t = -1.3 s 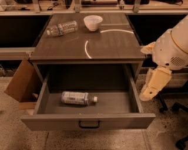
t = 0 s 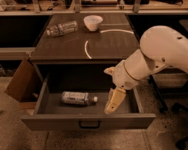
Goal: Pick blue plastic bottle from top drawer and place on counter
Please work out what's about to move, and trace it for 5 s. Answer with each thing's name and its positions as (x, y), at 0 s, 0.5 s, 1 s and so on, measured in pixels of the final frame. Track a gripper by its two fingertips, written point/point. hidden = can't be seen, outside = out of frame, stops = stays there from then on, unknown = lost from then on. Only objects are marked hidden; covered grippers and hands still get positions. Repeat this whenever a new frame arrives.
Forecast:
white robot gripper with yellow fingers: (107, 112)/(105, 71) (99, 112)/(97, 74) (96, 109)/(96, 73) (92, 106)/(93, 72) (86, 104)/(88, 72) (82, 105)/(83, 74) (80, 107)/(80, 77) (78, 109)/(79, 79) (78, 111)/(78, 82) (78, 110)/(77, 85) (77, 106)/(76, 91)

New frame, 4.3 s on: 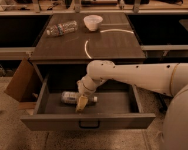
plastic bottle with blue and white label: (78, 98) (78, 98) (78, 99) (82, 94) (88, 87) (95, 79) (102, 71) (104, 62) (104, 52) (102, 48) (100, 45)
white robot gripper with yellow fingers: (78, 111)/(78, 83) (77, 107)/(76, 89) (77, 104)/(76, 92) (81, 99)/(80, 86) (87, 93)/(86, 78) (94, 86)/(92, 70) (101, 79)/(99, 62) (102, 70)/(101, 53) (103, 60)/(101, 43) (100, 54)/(98, 39) (98, 51)/(97, 37)

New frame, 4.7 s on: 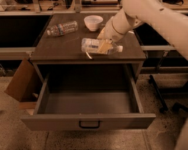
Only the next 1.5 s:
plastic bottle with blue and white label: (101, 47) (99, 44) (98, 42) (97, 40)
white robot gripper with yellow fingers: (99, 52)/(98, 38) (97, 50)/(97, 36) (95, 48)/(96, 33) (94, 47)/(95, 32)

